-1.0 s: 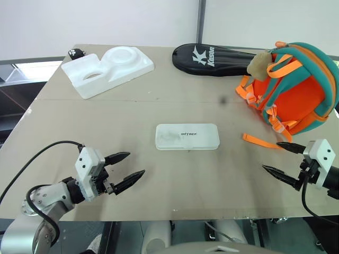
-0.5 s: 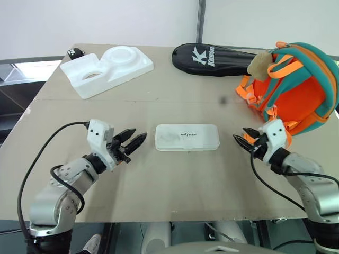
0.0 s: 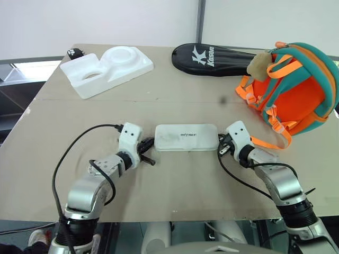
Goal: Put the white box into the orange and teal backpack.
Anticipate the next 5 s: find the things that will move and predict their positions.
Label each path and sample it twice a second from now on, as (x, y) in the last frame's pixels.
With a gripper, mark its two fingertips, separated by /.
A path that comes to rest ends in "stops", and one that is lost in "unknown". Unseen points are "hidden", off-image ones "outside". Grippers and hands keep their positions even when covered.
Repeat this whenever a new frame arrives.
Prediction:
white flat box: (187, 137) (191, 146) (191, 146) (186, 144) (183, 137) (177, 126) (152, 100) (113, 84) (132, 89) (168, 93) hidden
orange and teal backpack: (295, 88) (295, 88) (295, 88) (295, 88) (295, 87) (295, 85) (280, 82) (235, 93) (229, 101) (232, 103) (225, 104)
beige plush keychain: (259, 66) (259, 66) (259, 66) (259, 66) (260, 64) (262, 60) (241, 64) (198, 91) (192, 108) (199, 115) (189, 116)
left gripper: (154, 138)/(156, 139) (141, 156)/(149, 161) (163, 149)/(163, 153) (178, 143)/(174, 146) (176, 137)/(173, 139) (172, 125)/(169, 128) (149, 101)/(147, 105) (112, 89)/(110, 93) (129, 92)/(130, 99) (166, 96)/(169, 105) (178, 92)/(176, 104)
right gripper: (218, 135)/(217, 138) (234, 152)/(231, 155) (226, 143)/(225, 146) (218, 139)/(217, 142) (230, 122)/(229, 126) (262, 81)/(260, 84) (241, 59)/(238, 61) (208, 97)/(209, 99) (209, 115)/(211, 117) (216, 117)/(218, 120) (213, 120)/(215, 122)

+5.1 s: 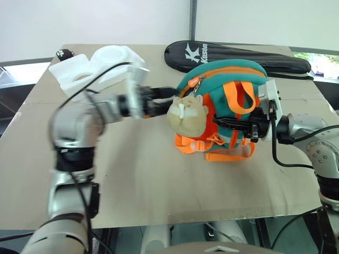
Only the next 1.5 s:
orange and teal backpack: (224, 104) (231, 103) (225, 98) (219, 94)
beige plush keychain: (187, 116) (196, 108) (183, 103) (158, 124)
left gripper: (180, 91)/(178, 104) (190, 114)/(186, 118) (185, 104)/(180, 109) (161, 125)/(158, 128)
right gripper: (212, 120)/(214, 122) (216, 115)/(217, 118) (225, 99)/(227, 102) (246, 85)/(247, 88)

